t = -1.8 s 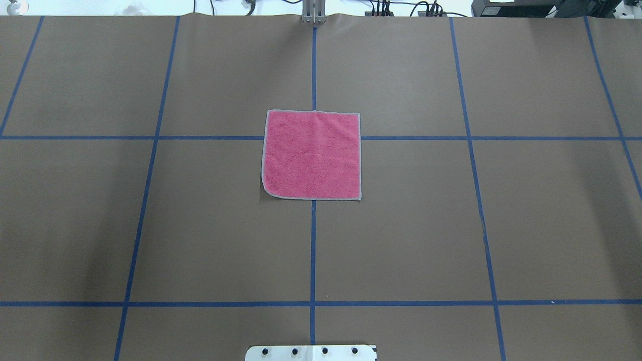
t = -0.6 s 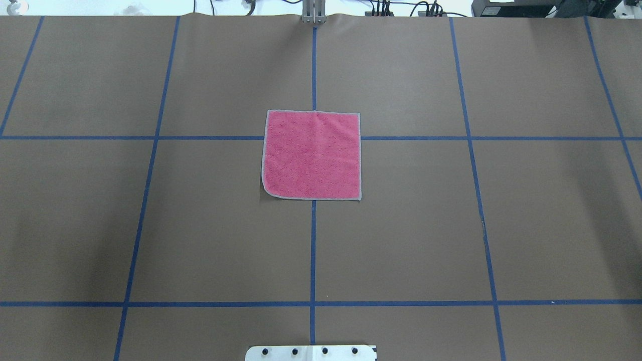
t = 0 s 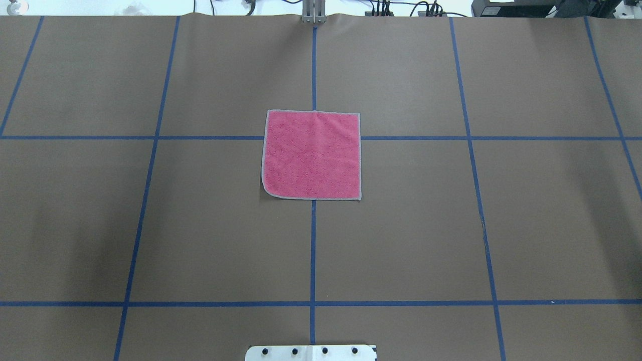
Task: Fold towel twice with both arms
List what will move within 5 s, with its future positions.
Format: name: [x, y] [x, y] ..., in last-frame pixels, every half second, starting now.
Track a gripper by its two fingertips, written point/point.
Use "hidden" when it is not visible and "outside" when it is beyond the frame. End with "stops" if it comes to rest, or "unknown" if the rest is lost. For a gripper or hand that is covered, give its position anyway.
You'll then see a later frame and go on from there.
robot's left gripper: outside outside outside/[16, 110] [49, 107]/[82, 103] [110, 115]/[145, 106] [174, 135]/[207, 118] [210, 158]/[239, 135] [245, 179]/[272, 156] [256, 184]/[279, 165] [260, 183]/[276, 170] [262, 183]/[274, 174]
robot's right gripper: outside outside [619, 136]/outside [554, 125]/[590, 134] [475, 125]/[510, 139] [419, 130]/[450, 152] [393, 135]/[419, 163] [380, 143]/[404, 172] [376, 147]/[400, 176] stops

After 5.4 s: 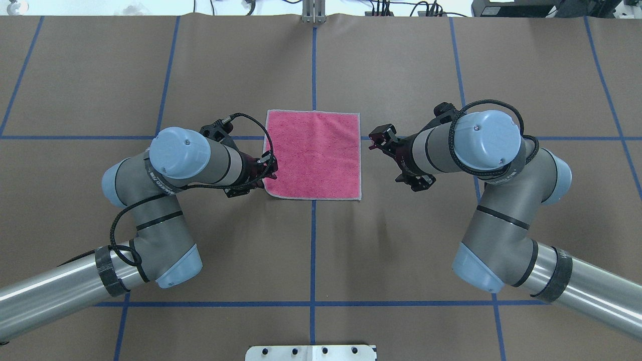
robot's left gripper: [263, 185]/[274, 176] [267, 188]/[276, 181] [269, 187]/[274, 184] [272, 186]/[272, 185] [275, 186]/[276, 186] [274, 186]/[275, 185] [274, 183]/[274, 182] [273, 179]/[273, 179] [270, 173]/[271, 173] stops
robot's right gripper: [373, 147]/[398, 177] [373, 147]/[398, 177] [374, 148]/[398, 177] [370, 159]/[395, 187] [361, 183]/[387, 209] [360, 195]/[386, 219] [361, 198]/[385, 220] [362, 201]/[377, 215] [360, 199]/[377, 217] [356, 193]/[371, 214] [350, 189]/[363, 210]

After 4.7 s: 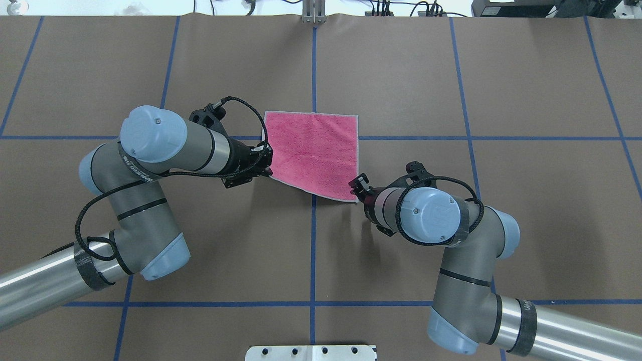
pink and grey towel: [313, 153] [313, 153] [313, 153] [312, 153] [312, 154] [311, 154] [311, 157] [312, 164] stops
robot's left gripper: [269, 172]/[270, 172] [269, 172]/[270, 172] [269, 173]/[269, 172] [268, 173]/[268, 173] [267, 173]/[268, 173] [268, 173]/[268, 173] [267, 176]/[268, 175] [264, 186]/[264, 186] [262, 189]/[262, 189] [259, 189]/[260, 188] [260, 182]/[260, 182]
robot's right gripper: [354, 191]/[369, 213] [349, 188]/[362, 209] [350, 189]/[363, 209] [351, 190]/[361, 207] [351, 195]/[355, 201] [352, 196]/[352, 196] [355, 192]/[356, 192] [362, 193]/[362, 193] [364, 197]/[365, 197] [366, 197]/[366, 197] [364, 182]/[365, 182]

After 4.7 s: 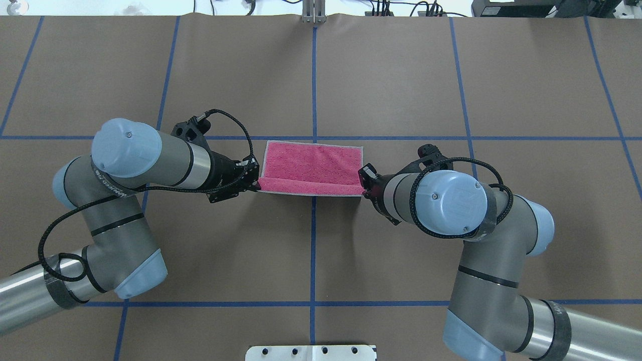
robot's left gripper: [258, 187]/[258, 186] [263, 179]/[263, 179] [268, 167]/[268, 166] [269, 156]/[270, 156] [267, 154]/[267, 154] [270, 150]/[271, 150] [272, 146]/[272, 146] [270, 146]/[270, 145] [269, 146]/[269, 146] stops
robot's right gripper: [367, 192]/[368, 192] [364, 178]/[364, 179] [365, 172]/[365, 173] [366, 165]/[366, 165] [366, 159]/[366, 159] [368, 158]/[368, 158] [368, 158]/[368, 158] [365, 157]/[365, 157] [354, 153]/[355, 153] [356, 149]/[356, 149] [359, 142]/[362, 146]

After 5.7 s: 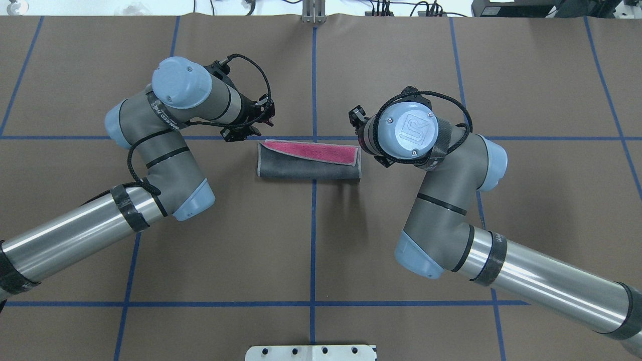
robot's left gripper: [259, 133]/[271, 124] [264, 134]/[277, 124] [265, 144]/[283, 130] [262, 147]/[281, 133] [263, 148]/[281, 134] [269, 142]/[287, 127] [268, 127]/[286, 112] [268, 116]/[285, 100] [265, 111]/[284, 94] [239, 113]/[266, 95] [222, 116]/[252, 97]
robot's right gripper: [360, 132]/[369, 145] [358, 130]/[371, 148] [353, 128]/[375, 156] [352, 128]/[376, 157] [355, 131]/[381, 159] [362, 129]/[389, 157] [366, 129]/[393, 156] [365, 129]/[392, 156] [355, 129]/[382, 157] [337, 132]/[361, 161] [335, 130]/[356, 159]

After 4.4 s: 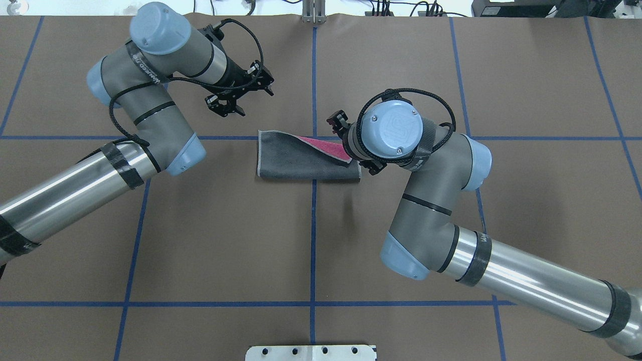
robot's left gripper: [246, 112]/[270, 95] [223, 116]/[253, 97] [221, 116]/[251, 97] [220, 118]/[250, 98] [219, 118]/[249, 99] [219, 119]/[249, 100] [219, 119]/[249, 100] [219, 119]/[249, 100] [224, 121]/[253, 102] [241, 139]/[271, 122] [243, 154]/[272, 139]
robot's right gripper: [339, 131]/[363, 160] [335, 130]/[356, 159] [336, 136]/[357, 164] [335, 139]/[356, 166] [336, 134]/[356, 161] [336, 129]/[357, 156] [334, 121]/[353, 147] [354, 87]/[371, 114] [358, 83]/[380, 112] [374, 97]/[404, 121] [395, 110]/[431, 127]

